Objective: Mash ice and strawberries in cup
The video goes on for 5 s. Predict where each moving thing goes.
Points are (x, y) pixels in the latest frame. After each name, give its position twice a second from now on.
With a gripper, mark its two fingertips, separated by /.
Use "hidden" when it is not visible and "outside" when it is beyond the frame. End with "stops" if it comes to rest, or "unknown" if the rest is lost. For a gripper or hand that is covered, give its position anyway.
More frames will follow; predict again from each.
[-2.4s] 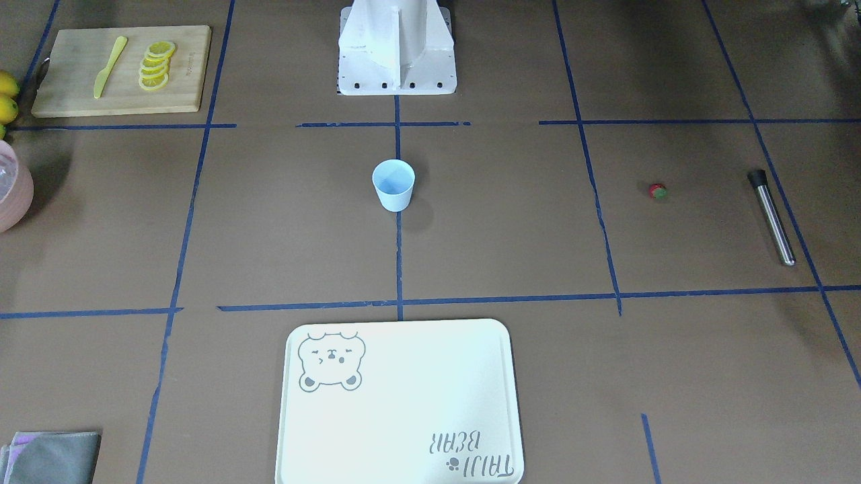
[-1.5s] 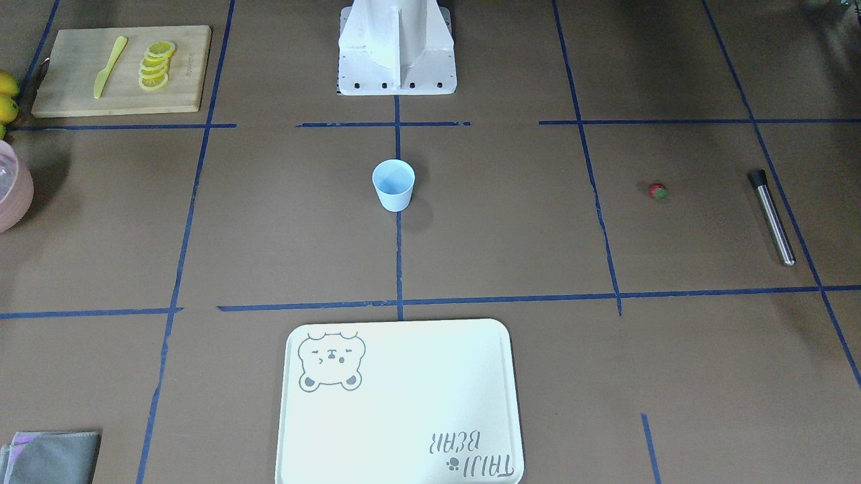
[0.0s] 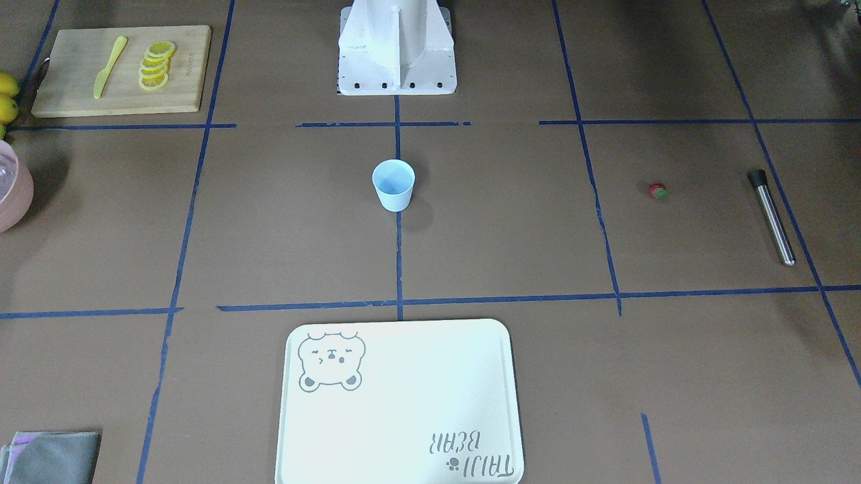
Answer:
clear ice cube: hidden hidden hidden (211, 202) (284, 183) (361, 163) hidden hidden hidden hidden hidden
robot's right gripper: outside outside (22, 206)/(8, 211) (209, 201)/(196, 205) (350, 164)/(338, 166) (394, 160)/(382, 162) (398, 164)/(386, 165) (399, 167)/(386, 169) (409, 169)/(378, 172) (410, 170)/(372, 173) (327, 164)/(269, 167)

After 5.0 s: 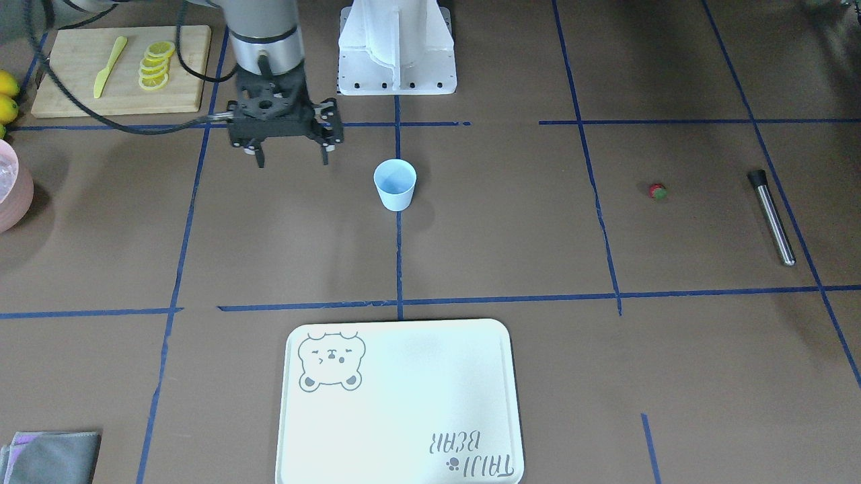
robot's right gripper: (329, 164)/(271, 167) (165, 168)/(98, 170) (5, 165)/outside outside outside outside outside outside outside outside outside

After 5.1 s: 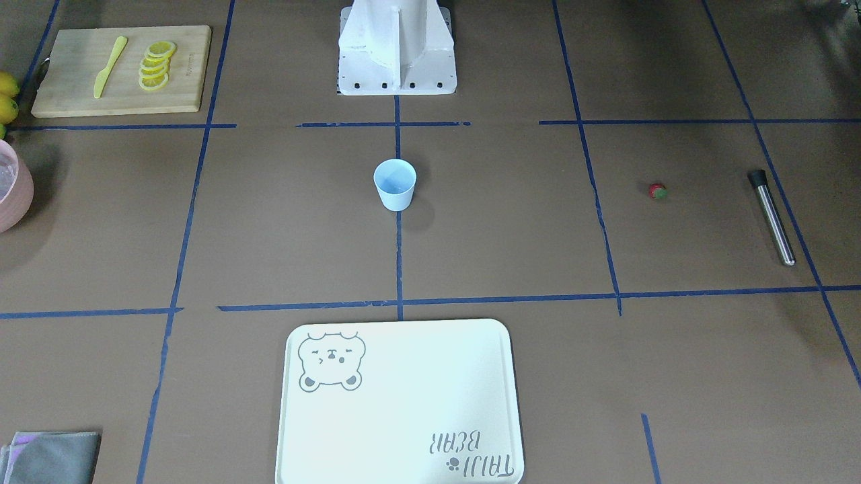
clear ice cube: hidden hidden hidden hidden hidden hidden (13, 202) (187, 190) (334, 173) (394, 165) (394, 173)
robot's right gripper: outside outside outside outside outside outside (17, 194)/outside (250, 188)/(235, 192) (375, 162)/(362, 164) (406, 165)/(393, 166) (406, 166)/(392, 167)

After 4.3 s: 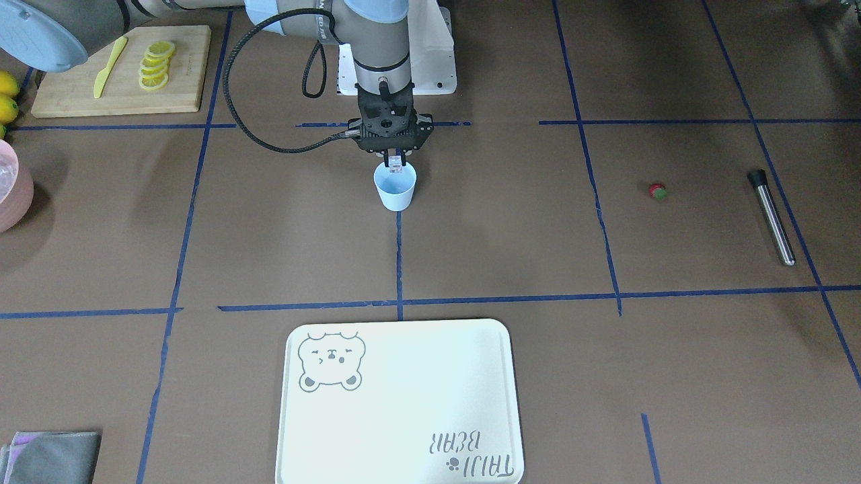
clear ice cube: (394, 161) (394, 170) (393, 178) (393, 186) stops
robot's right gripper: (402, 164)/(389, 165) (406, 166)/(393, 167) (412, 165)/(387, 167) (412, 164)/(381, 166) (335, 156)/(277, 158) (171, 153)/(105, 160) (25, 140)/outside outside outside outside outside

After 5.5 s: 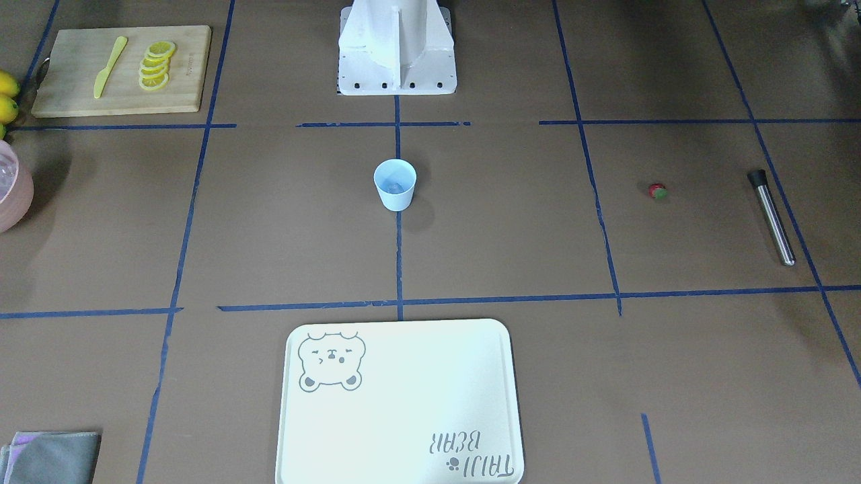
clear ice cube: hidden hidden hidden hidden hidden hidden (233, 176) (287, 174) (348, 172) (401, 171) (398, 173)
robot's right gripper: outside outside outside outside outside (8, 179)/outside (219, 178)/(204, 181) (354, 167)/(340, 167) (407, 170)/(394, 170) stops

